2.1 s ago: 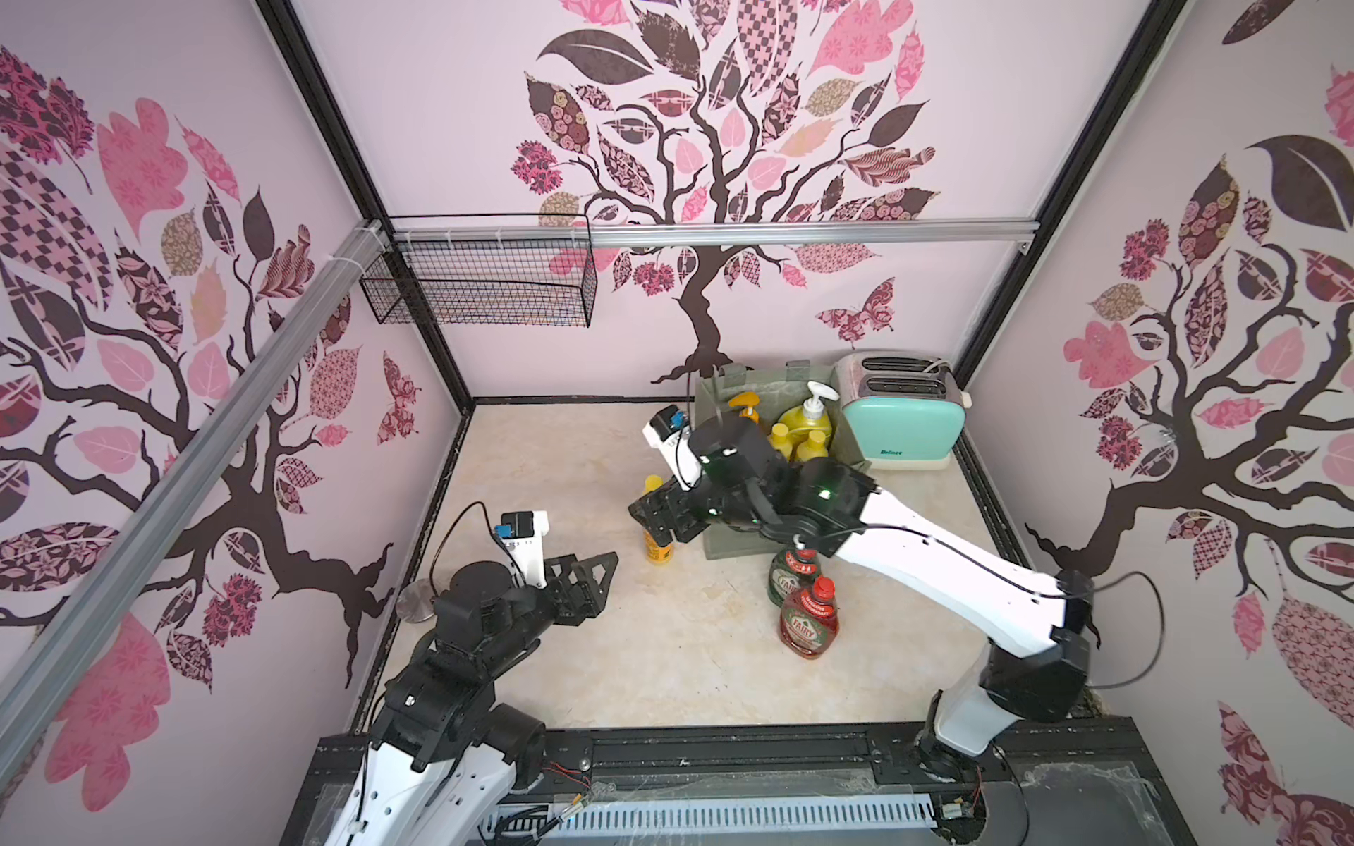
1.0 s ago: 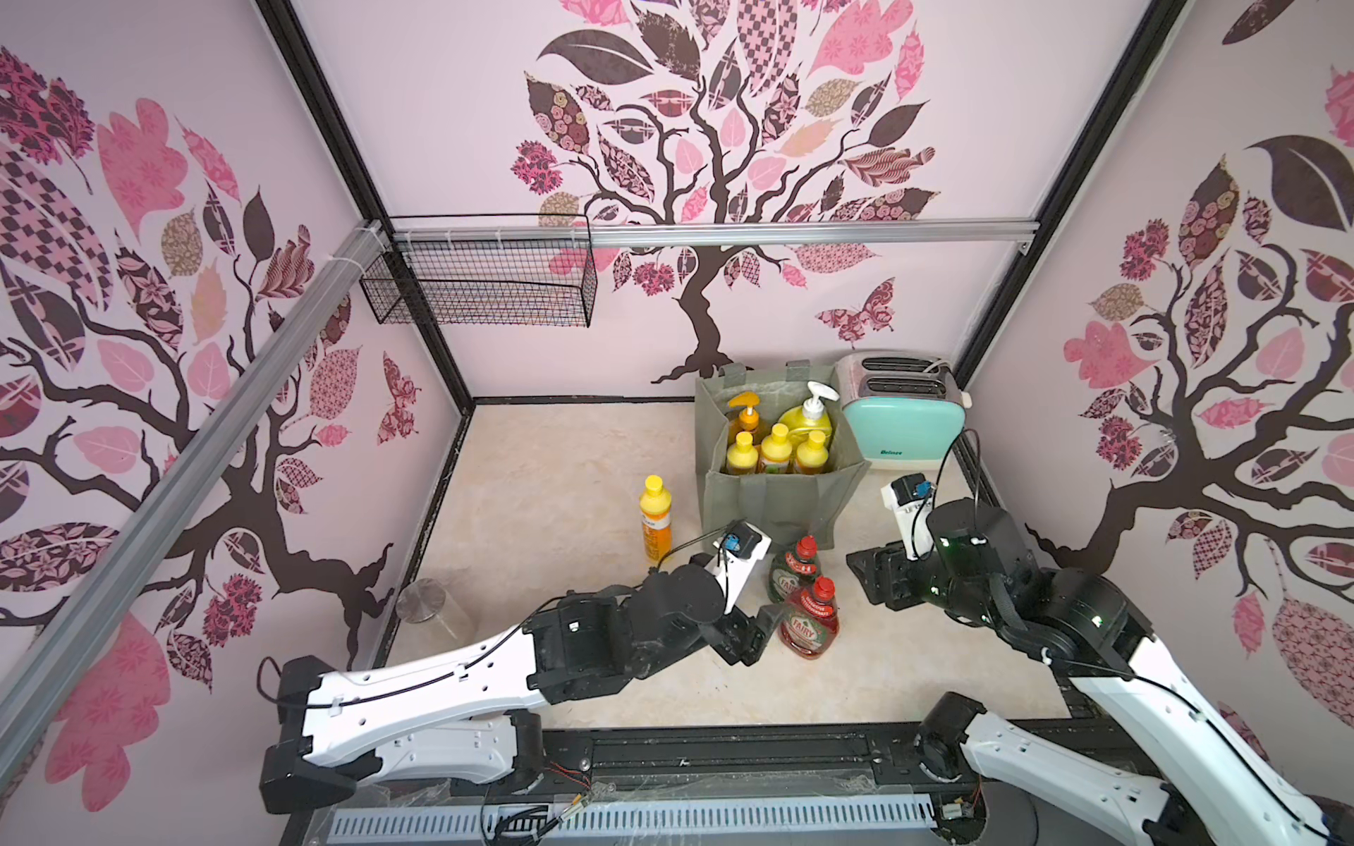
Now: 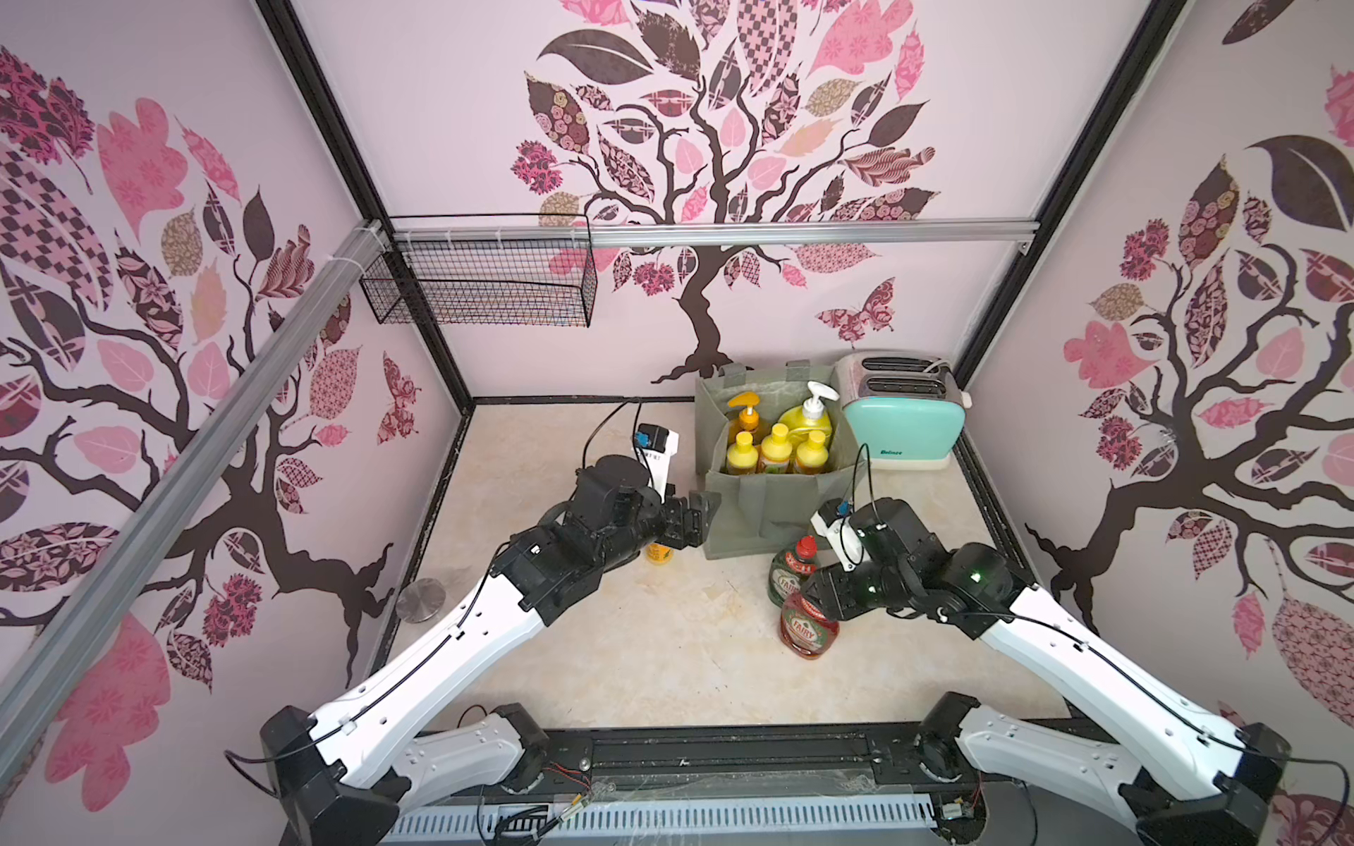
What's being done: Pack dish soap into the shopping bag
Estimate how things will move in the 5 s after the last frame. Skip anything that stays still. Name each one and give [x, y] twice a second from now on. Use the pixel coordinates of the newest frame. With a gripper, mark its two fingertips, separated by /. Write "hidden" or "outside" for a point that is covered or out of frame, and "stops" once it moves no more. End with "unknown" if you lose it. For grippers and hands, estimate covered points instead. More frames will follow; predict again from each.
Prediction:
red dish soap bottle: [808, 620] [808, 617] [806, 596] [804, 508] [779, 444] [754, 433] [749, 460] [749, 478] hidden hidden hidden
robot's left gripper: [676, 489]/[720, 499] [661, 460]/[704, 466] [688, 466]/[721, 473] [706, 483]/[714, 485] [694, 465]/[721, 471] [720, 470]/[722, 471] [719, 467]/[720, 467] [721, 470]/[723, 470] [723, 466]/[725, 466] stops
robot's right gripper: [795, 589]/[819, 578] [801, 592]/[817, 583] [811, 558]/[827, 547] [800, 434]/[816, 420] [786, 349]/[803, 340] [747, 386]/[760, 376] [738, 424]/[749, 414] [736, 455]/[746, 444] [726, 466]/[736, 455] stops

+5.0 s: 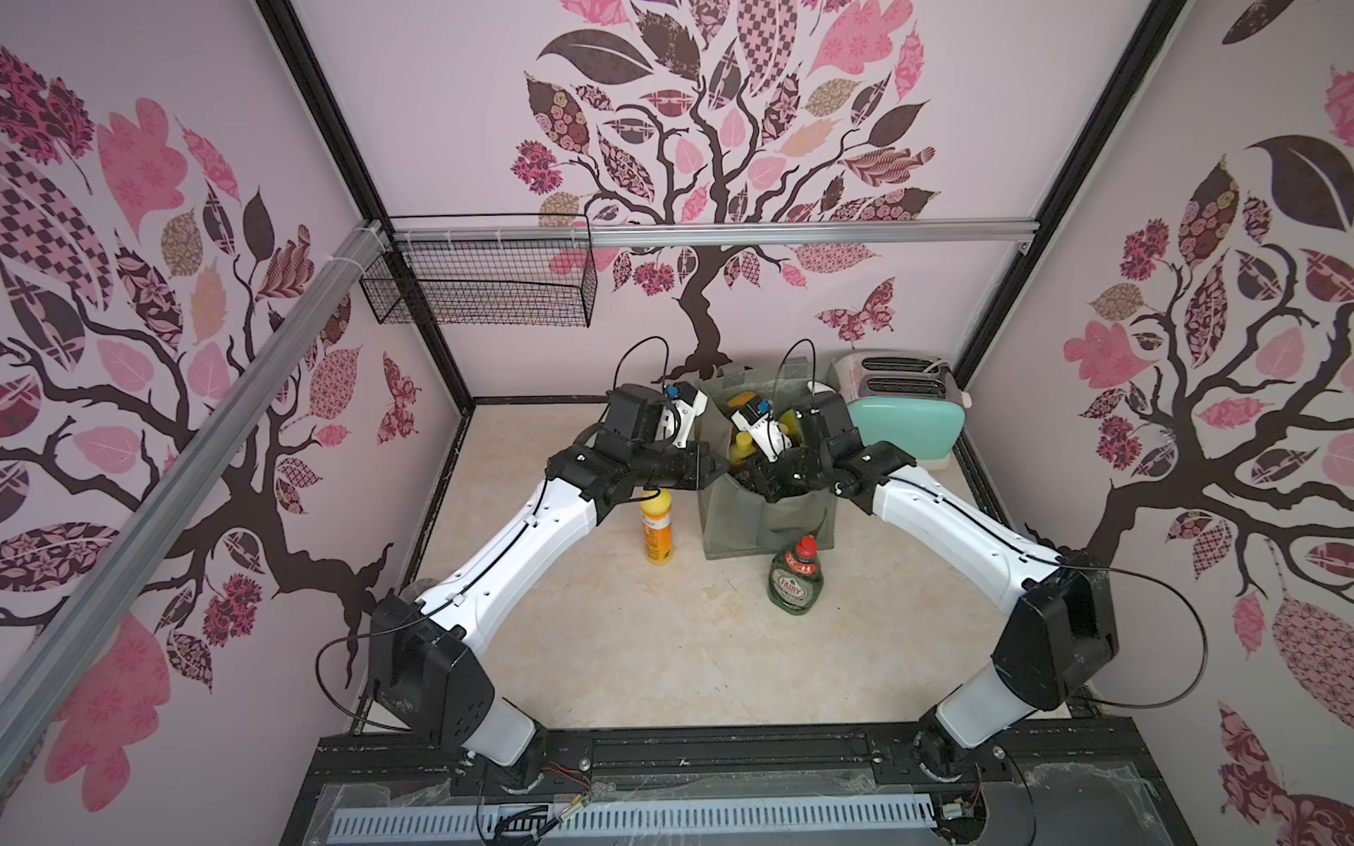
robot's left gripper: [722, 463]/[728, 463] [693, 467]/[728, 483] [695, 484]/[725, 501] [728, 485]/[729, 486] [724, 467]/[726, 468] [725, 469]/[727, 470] [724, 469]/[726, 470] [722, 469]/[723, 470] [686, 429]/[717, 444] [697, 445]/[734, 452] [691, 504]/[726, 513]
robot's right gripper: [726, 472]/[737, 461] [730, 475]/[741, 465] [732, 473]/[743, 463] [730, 471]/[741, 461] [726, 460]/[737, 450] [724, 469]/[734, 458] [720, 469]/[729, 458] [714, 471]/[733, 453] [752, 420]/[787, 394] [828, 428]/[872, 422] [830, 481]/[869, 476]

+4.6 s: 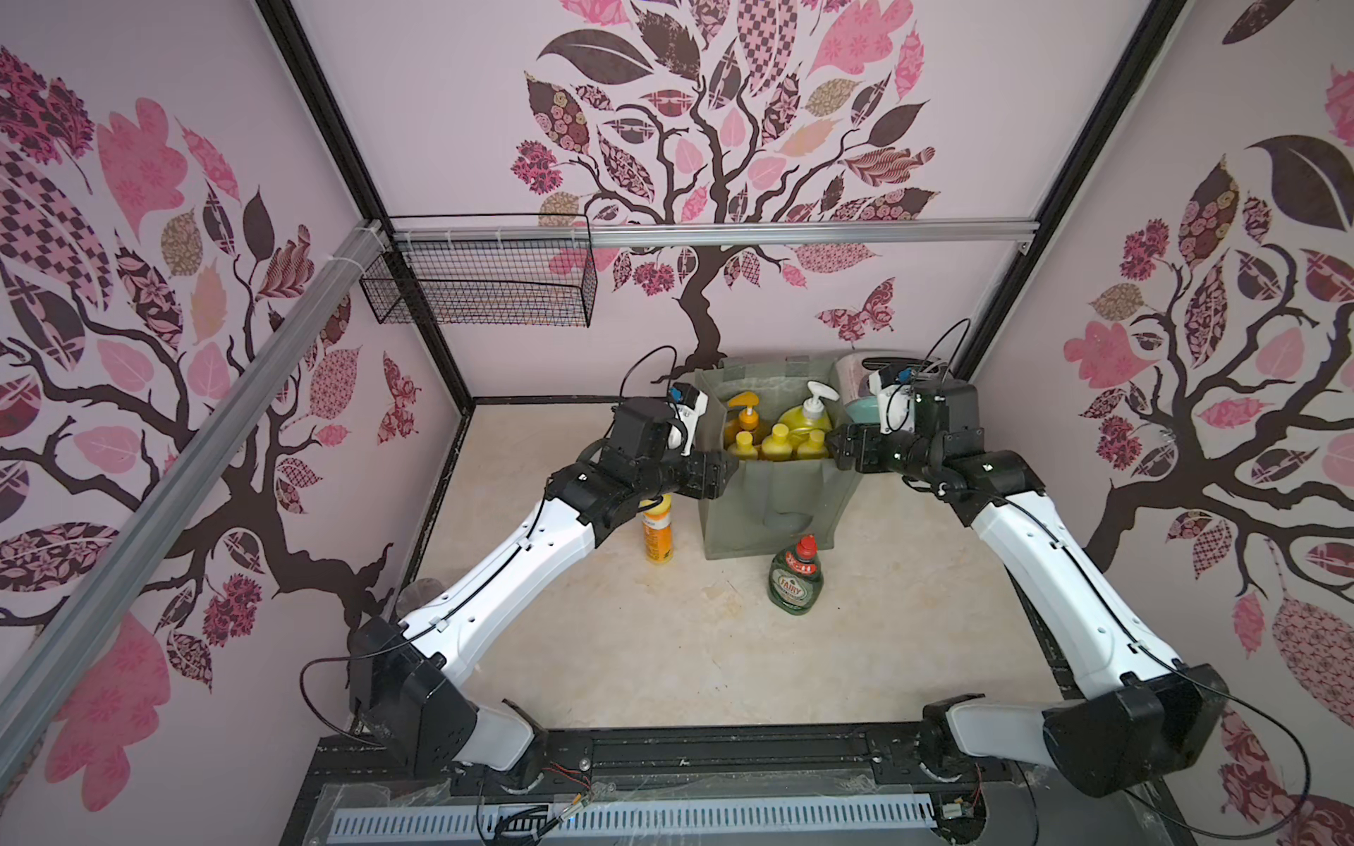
robot's left gripper: [700, 455]/[737, 463] [690, 500]/[727, 509] [722, 446]/[760, 452] [699, 493]/[723, 498] [712, 514]/[734, 520] [695, 505]/[730, 517] [606, 491]/[652, 495] [640, 499]/[672, 504] [638, 484]/[681, 492] [639, 490]/[680, 497] [642, 498]/[675, 505]
robot's right gripper: [826, 434]/[869, 428] [827, 485]/[866, 479] [810, 490]/[848, 482] [804, 489]/[842, 480] [811, 501]/[848, 492] [819, 475]/[859, 465] [832, 485]/[870, 473] [839, 495]/[877, 483] stops

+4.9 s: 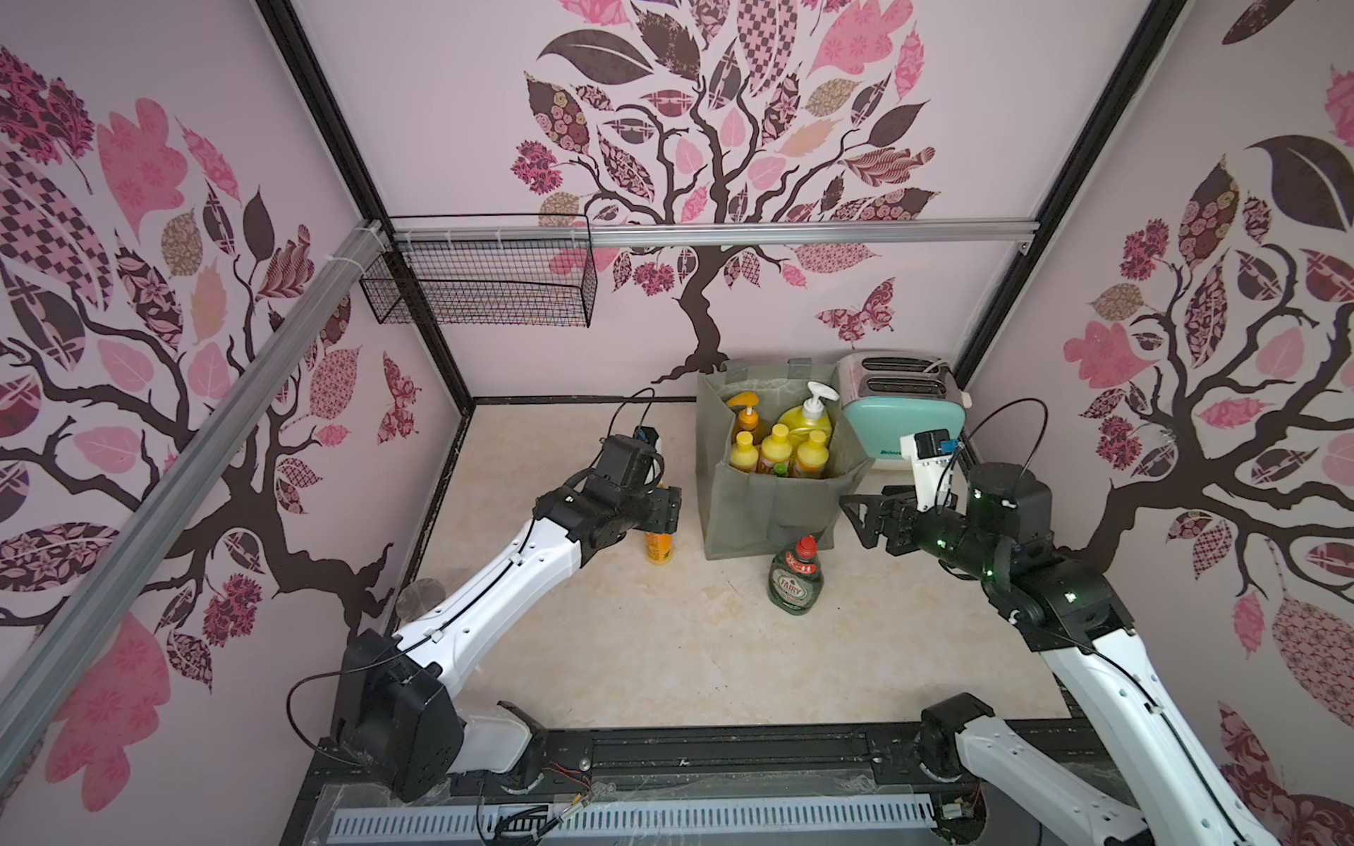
orange bottle with yellow cap: [656, 520] [657, 520] [657, 519] [661, 518] [674, 515] [697, 570] [735, 596] [743, 599] [743, 599] [739, 596] [715, 584]
robot's left gripper: [638, 496]/[679, 503] [647, 495]/[675, 501] [642, 505]/[670, 511] [637, 491]/[664, 498] [646, 479]/[671, 486] [682, 435]/[695, 439] [695, 433]/[721, 441] [689, 568]/[738, 593] [704, 605]/[749, 632] [719, 621]/[738, 632] [682, 625]/[703, 640]
robot's right gripper: [839, 499]/[883, 485] [839, 497]/[882, 484] [862, 469]/[907, 464] [860, 439]/[895, 438] [850, 452]/[866, 451] [838, 462]/[842, 461] [838, 471]/[858, 468] [823, 485]/[855, 480] [837, 474]/[875, 464] [837, 479]/[875, 469] [829, 481]/[861, 471]

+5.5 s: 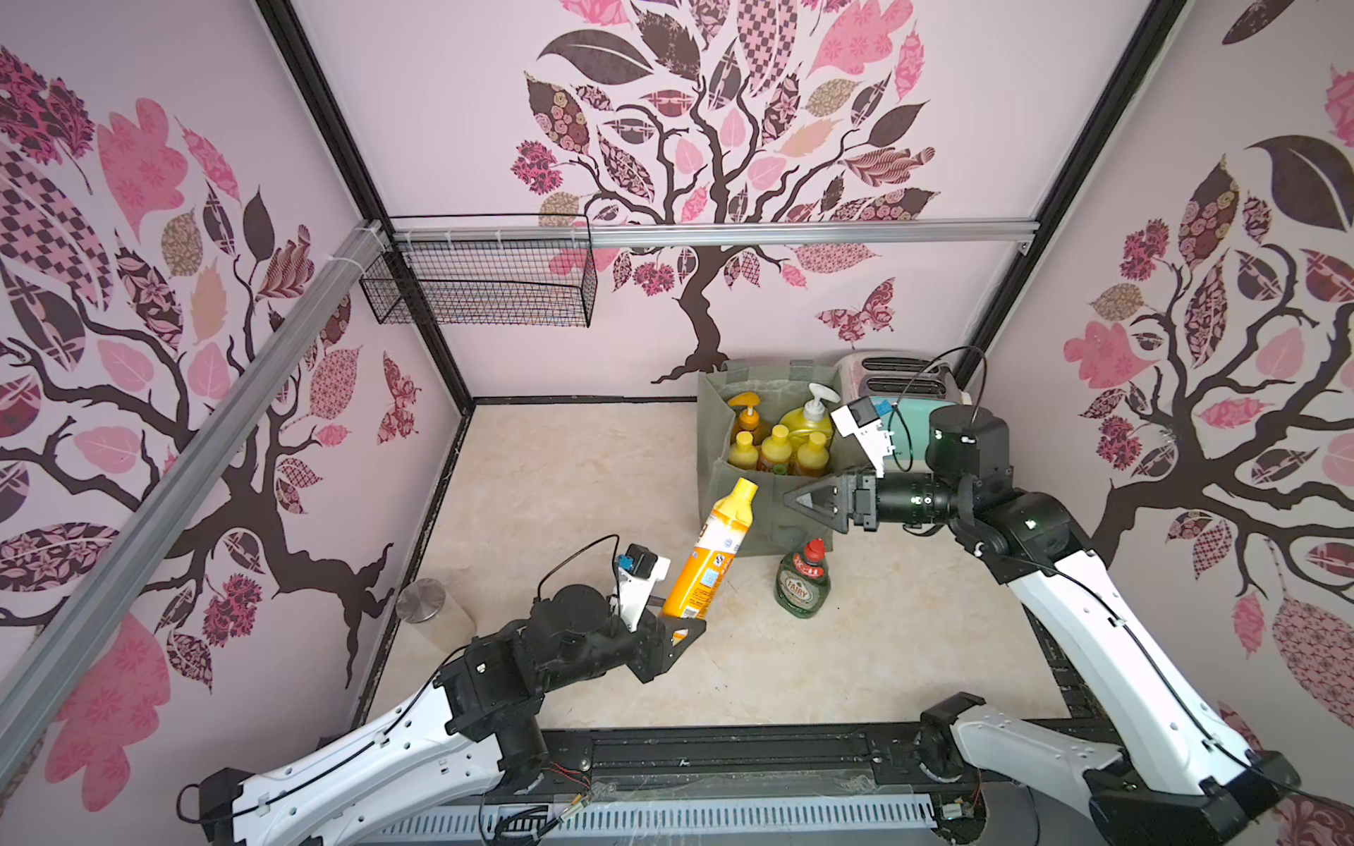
orange bottle with yellow cap: [709, 558] [724, 541] [738, 541] [749, 532] [764, 515] [807, 455] [833, 426] [831, 442] [828, 459] [825, 470] [821, 470]
robot's left gripper: [685, 610]/[704, 626] [710, 593]/[725, 613] [726, 597]/[738, 617] [733, 595]/[745, 614] [690, 564]/[715, 604] [665, 485]/[712, 500] [709, 457]/[749, 467] [723, 465]/[729, 466] [723, 462]/[725, 463] [715, 445]/[750, 452] [726, 442]/[753, 447]
robot's right gripper: [780, 503]/[793, 488] [756, 507]/[761, 488] [747, 510]/[743, 488] [740, 516]/[738, 499] [747, 482]/[757, 466] [811, 390]/[841, 377] [813, 412]/[843, 402] [825, 404]/[856, 395] [817, 431]/[846, 422] [813, 436]/[840, 429] [812, 437]/[839, 431]

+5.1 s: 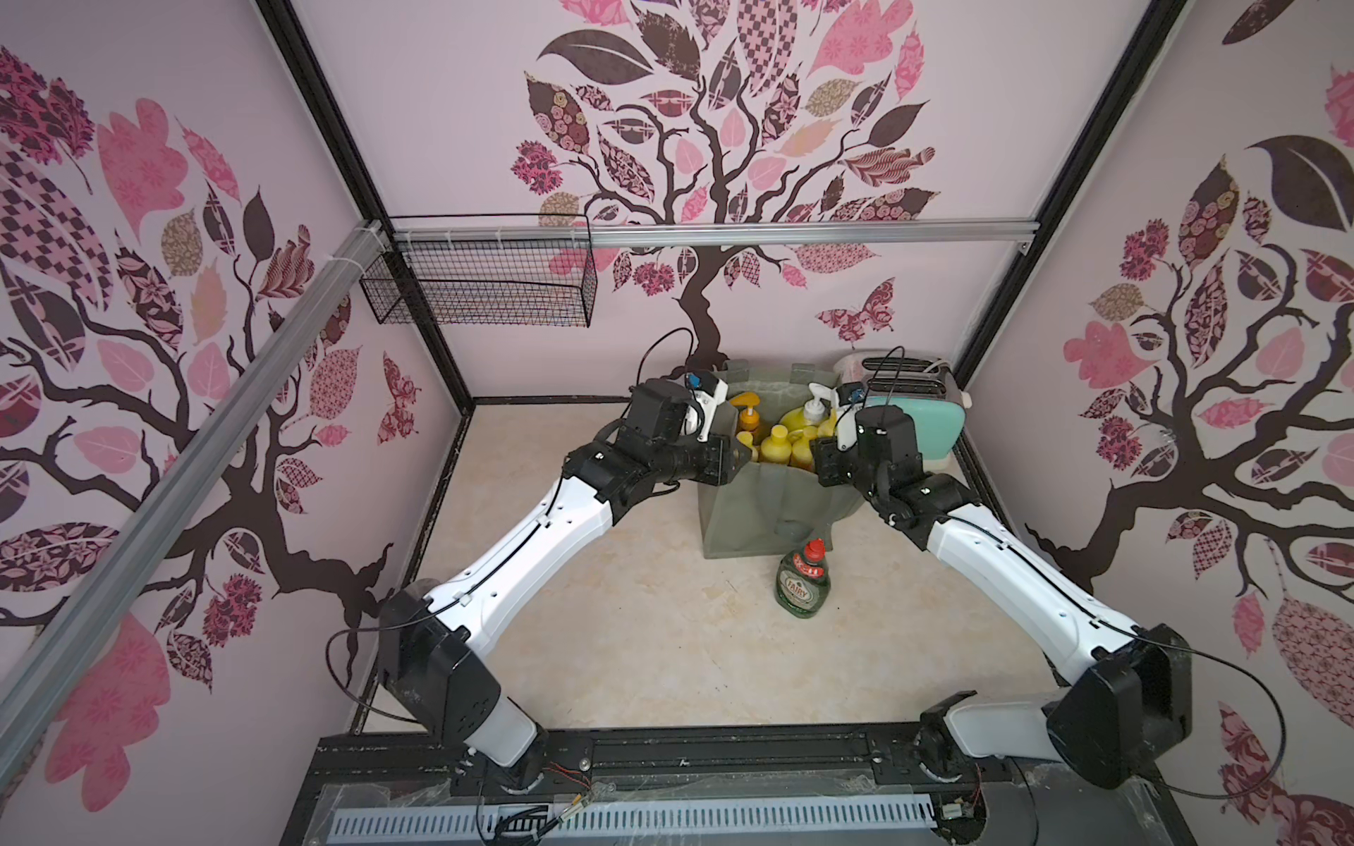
orange bottle with yellow cap: [821, 470] [822, 452] [817, 419] [796, 433] [795, 470] [798, 477] [775, 461] [762, 435] [771, 440] [773, 449] [774, 465]
robot's left gripper: [731, 450]/[750, 454] [718, 437]/[746, 447] [754, 424]/[781, 446] [777, 433]/[795, 461] [801, 456]/[806, 474] [814, 472]/[818, 487] [765, 437]/[775, 446] [765, 422]/[772, 430] [776, 428]/[783, 436] [767, 417]/[778, 429] [781, 422]/[786, 432]
robot's right gripper: [812, 436]/[839, 430] [812, 434]/[839, 428] [822, 374]/[849, 361] [779, 417]/[786, 398] [785, 445]/[783, 426] [797, 468]/[787, 424] [806, 505]/[810, 462] [773, 519]/[765, 483] [760, 504]/[756, 486] [757, 518]/[754, 499] [762, 532]/[758, 512]

